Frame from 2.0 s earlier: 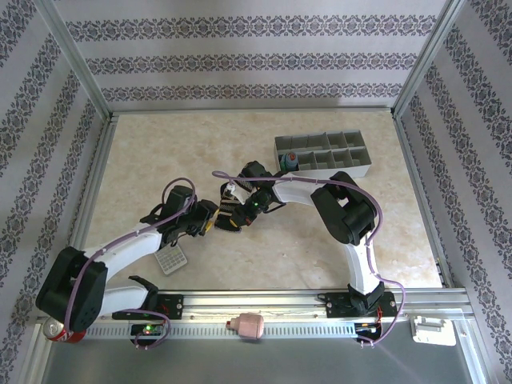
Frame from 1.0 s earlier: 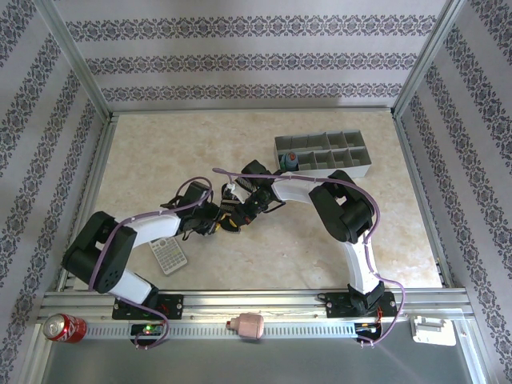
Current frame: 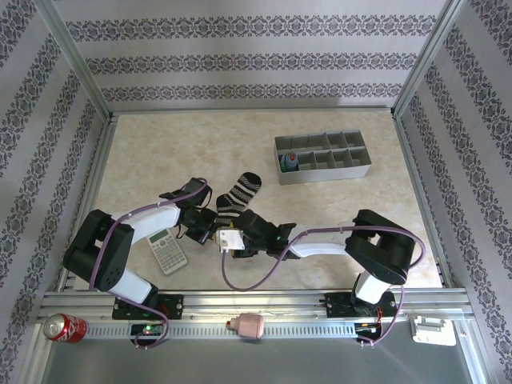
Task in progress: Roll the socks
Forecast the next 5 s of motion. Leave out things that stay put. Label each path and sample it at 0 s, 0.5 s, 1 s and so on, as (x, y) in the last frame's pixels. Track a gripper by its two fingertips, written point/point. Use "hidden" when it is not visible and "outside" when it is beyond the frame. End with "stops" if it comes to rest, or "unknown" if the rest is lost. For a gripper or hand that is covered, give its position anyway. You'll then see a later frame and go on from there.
robot's left gripper: (217, 234)/(217, 234) (216, 235)/(216, 235) (201, 235)/(209, 219) (203, 234)/(210, 218) (212, 235)/(219, 220) (220, 229)/(220, 229) (220, 236)/(220, 236) (221, 236)/(222, 235) (220, 235)/(221, 234) (212, 234)/(219, 220) (218, 237)/(226, 224)
robot's right gripper: (233, 246)/(233, 227) (231, 239)/(230, 234) (232, 236)/(232, 235) (228, 233)/(229, 233) (229, 234)/(229, 233) (229, 234)/(230, 233) (237, 248)/(240, 230) (232, 240)/(233, 229) (233, 236)/(233, 236) stops

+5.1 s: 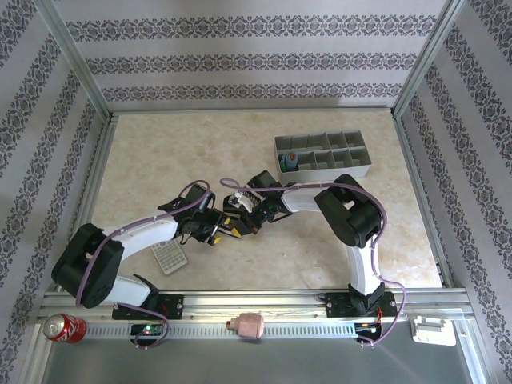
black and white striped socks: (242, 206) (244, 205) (246, 204) (246, 204) (245, 204) (244, 204) (244, 204) (246, 207) stops
robot's left gripper: (220, 236)/(227, 223) (222, 234)/(226, 228) (226, 230)/(226, 230) (226, 230)/(226, 230) (215, 234)/(222, 224) (206, 234)/(214, 220) (218, 233)/(226, 220) (224, 230)/(225, 230) (224, 233)/(225, 233) (224, 233)/(224, 232) (209, 235)/(218, 218)
robot's right gripper: (235, 233)/(235, 233) (235, 232)/(235, 232) (246, 242)/(249, 227) (236, 238)/(236, 225) (232, 232)/(232, 232) (233, 232)/(233, 231) (233, 231)/(234, 231) (236, 236)/(238, 233) (238, 250)/(240, 233) (236, 234)/(236, 231) (233, 232)/(233, 231)

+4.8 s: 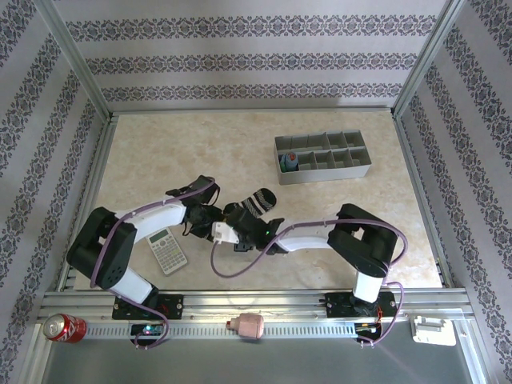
robot's left gripper: (217, 235)/(222, 226) (207, 235)/(214, 221) (217, 229)/(224, 215) (222, 231)/(228, 220) (230, 229)/(230, 229) (230, 231)/(230, 231) (230, 231)/(230, 230) (209, 236)/(220, 218) (207, 234)/(215, 220) (218, 230)/(226, 217) (230, 222)/(231, 220)
robot's right gripper: (233, 233)/(233, 231) (233, 231)/(233, 229) (235, 230)/(235, 229) (235, 230)/(235, 229) (238, 233)/(240, 229) (245, 244)/(248, 229) (238, 235)/(238, 229) (235, 232)/(235, 232) (233, 229)/(233, 228) (235, 227)/(235, 227) (239, 226)/(239, 226)

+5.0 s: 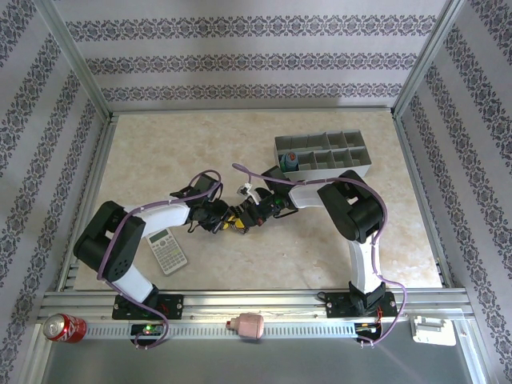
robot's left gripper: (229, 223)/(231, 220) (225, 231)/(226, 230) (226, 231)/(227, 229) (225, 230)/(227, 229) (209, 231)/(223, 213) (207, 227)/(218, 214) (221, 228)/(231, 217) (226, 227)/(226, 226) stops
robot's right gripper: (239, 226)/(239, 226) (244, 250)/(251, 235) (237, 244)/(243, 227) (233, 234)/(234, 230) (232, 234)/(232, 233) (235, 232)/(235, 231) (237, 231)/(237, 230) (236, 234)/(243, 225) (241, 250)/(248, 232) (231, 238)/(236, 224) (233, 232)/(233, 231)

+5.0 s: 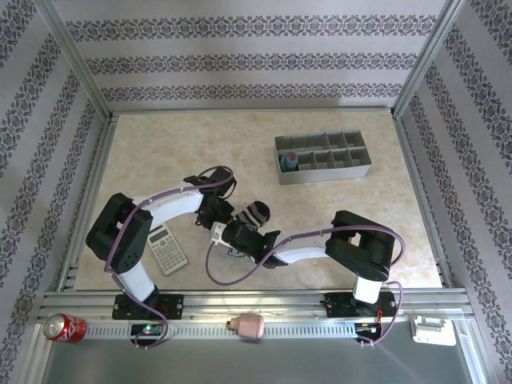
robot's left gripper: (223, 228)/(227, 225) (214, 230)/(229, 209) (218, 219)/(229, 205) (227, 222)/(239, 210) (235, 221)/(248, 211) (240, 221)/(253, 213) (240, 219)/(241, 218) (225, 231)/(227, 229) (228, 230)/(231, 228) (228, 230)/(231, 228) (220, 234)/(236, 219)
robot's right gripper: (233, 232)/(233, 231) (237, 228)/(237, 227) (242, 226)/(242, 226) (247, 226)/(248, 225) (250, 224)/(251, 224) (254, 223)/(254, 223) (248, 221)/(249, 221) (238, 238)/(245, 225) (235, 243)/(244, 227) (237, 239)/(241, 231) (243, 237)/(244, 237)

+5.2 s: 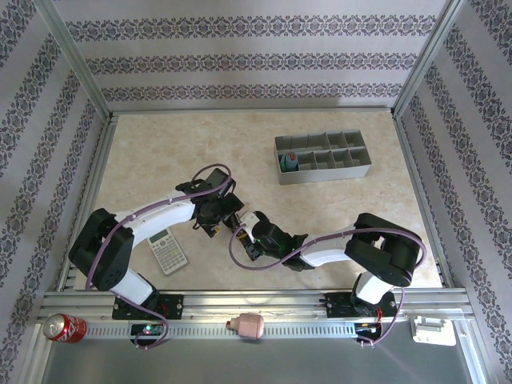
robot's left gripper: (219, 228)/(238, 210) (227, 223)/(241, 212) (235, 224)/(247, 216) (237, 227)/(249, 221) (245, 226)/(250, 224) (225, 234)/(229, 230) (234, 233)/(238, 230) (233, 233)/(237, 231) (227, 238)/(241, 227) (220, 232)/(238, 212) (224, 228)/(237, 215)
robot's right gripper: (244, 237)/(244, 237) (248, 237)/(248, 237) (250, 236)/(251, 236) (253, 235)/(253, 235) (255, 233)/(255, 233) (236, 238)/(239, 233) (246, 254)/(254, 237) (238, 242)/(246, 228) (242, 236)/(242, 236) (245, 234)/(245, 234) (248, 235)/(248, 234)

